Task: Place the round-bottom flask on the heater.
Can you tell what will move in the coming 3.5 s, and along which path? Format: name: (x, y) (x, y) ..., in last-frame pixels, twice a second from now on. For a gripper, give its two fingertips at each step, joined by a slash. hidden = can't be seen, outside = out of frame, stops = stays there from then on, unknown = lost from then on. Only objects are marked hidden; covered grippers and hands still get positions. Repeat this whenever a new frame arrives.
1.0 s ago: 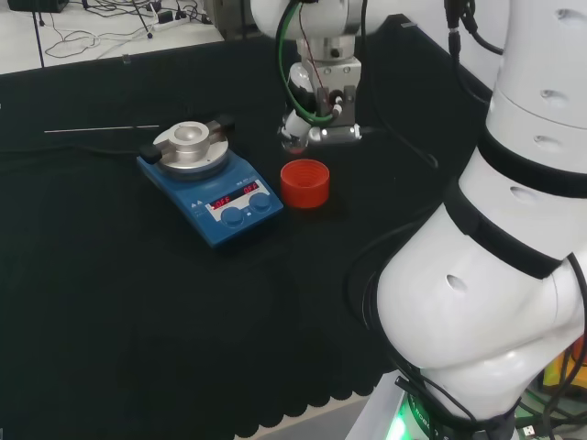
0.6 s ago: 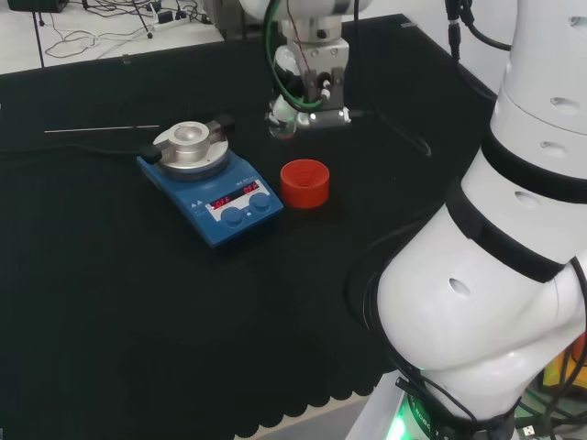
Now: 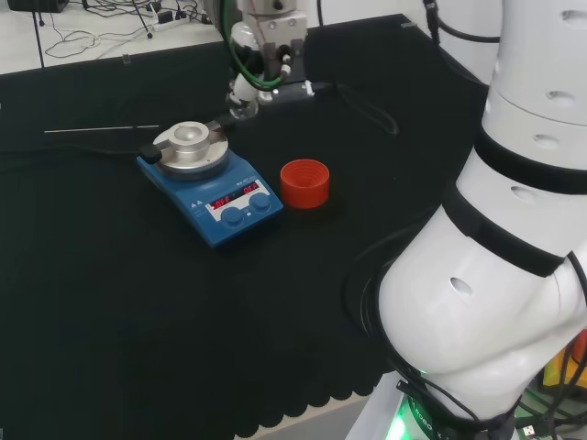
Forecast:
round-bottom glass flask: (244, 100) (213, 104) (194, 113) (188, 118) stops
robot gripper: (256, 92)/(236, 82) (225, 95)/(205, 86) (207, 102)/(186, 93) (201, 106)/(179, 97) (196, 108)/(175, 99) (197, 108)/(177, 98) stops

